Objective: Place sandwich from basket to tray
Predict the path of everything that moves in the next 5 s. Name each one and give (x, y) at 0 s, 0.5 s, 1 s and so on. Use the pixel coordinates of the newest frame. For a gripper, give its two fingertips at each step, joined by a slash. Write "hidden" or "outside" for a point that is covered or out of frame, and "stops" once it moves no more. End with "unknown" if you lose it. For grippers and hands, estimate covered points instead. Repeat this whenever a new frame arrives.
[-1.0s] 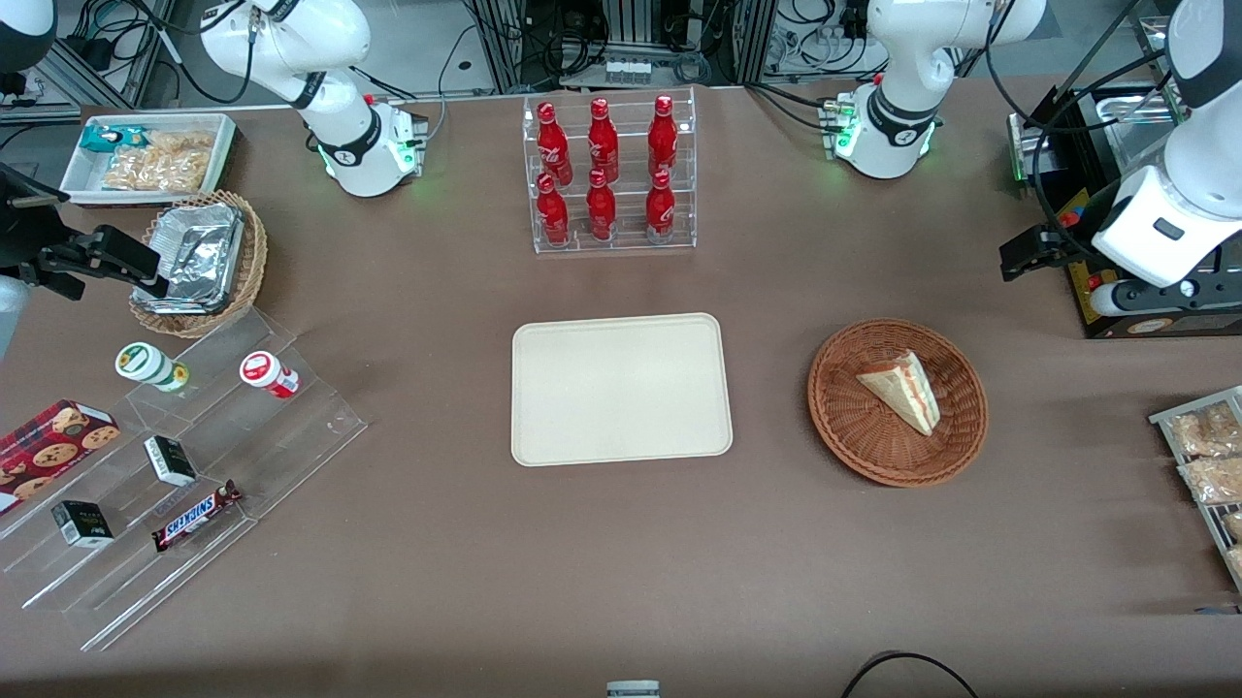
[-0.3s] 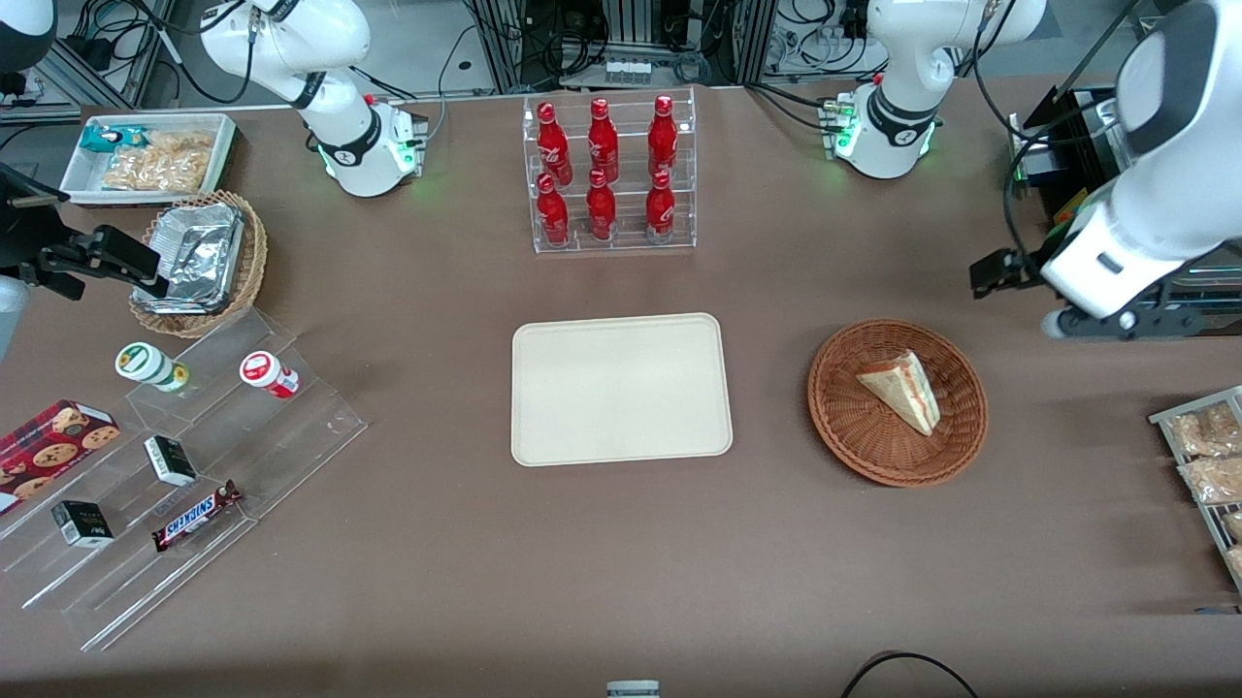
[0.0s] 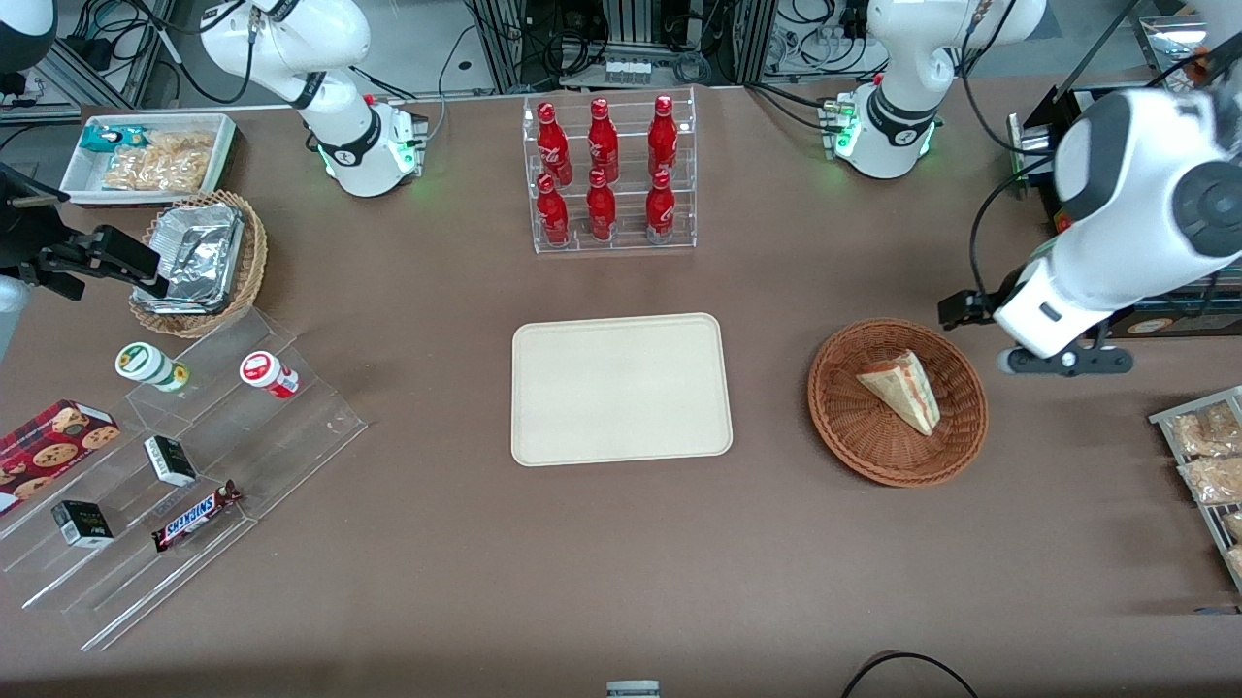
triangular sandwich: (900, 388) (900, 388) (900, 388) (900, 388) (900, 388) (900, 388) (889, 400) (830, 408) (742, 404) (667, 391) (628, 380)
gripper: (948, 324)/(1016, 324) (916, 352)/(976, 351) (911, 370)/(958, 345) (906, 390)/(937, 351) (896, 396)/(924, 356) (891, 390)/(910, 362) (888, 384)/(901, 375) (835, 383)/(844, 381) (740, 383)/(749, 382) (664, 367)/(673, 366) (627, 357)/(636, 355)

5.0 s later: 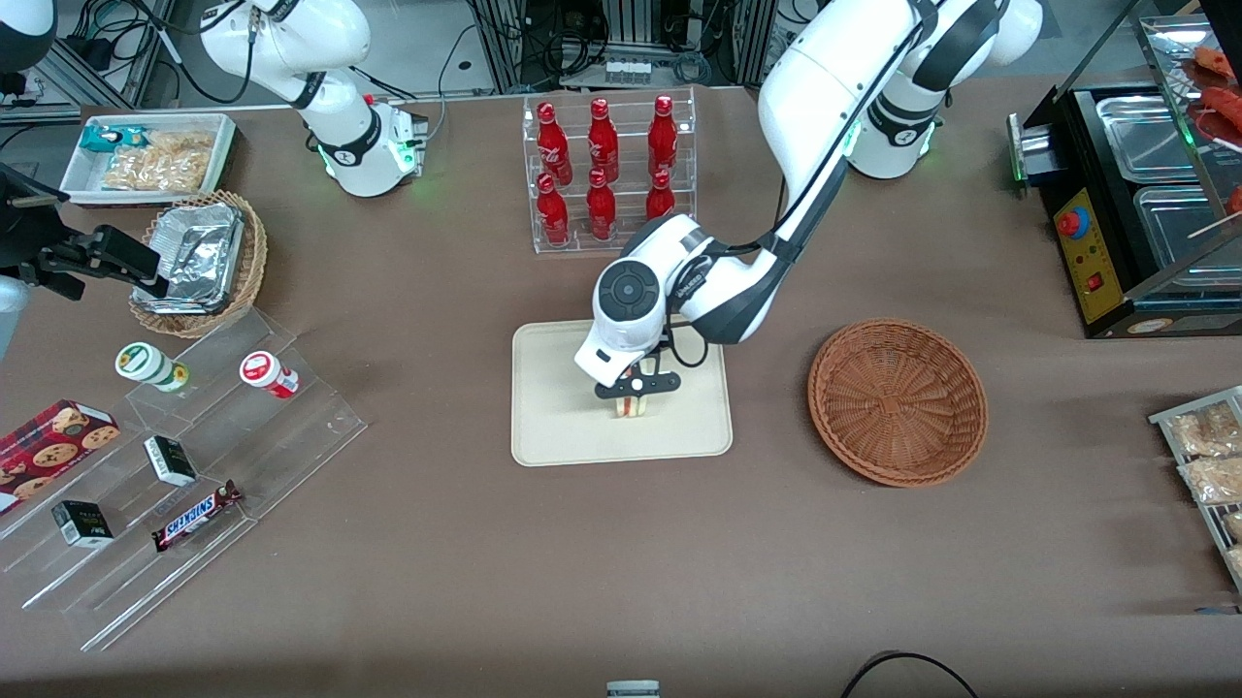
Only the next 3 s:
gripper: (628, 357)/(637, 356) (618, 365)/(626, 364) (605, 368)/(637, 364) (628, 370)/(684, 360) (735, 392)/(794, 374) (825, 370)/(888, 358) (907, 324)/(975, 319)

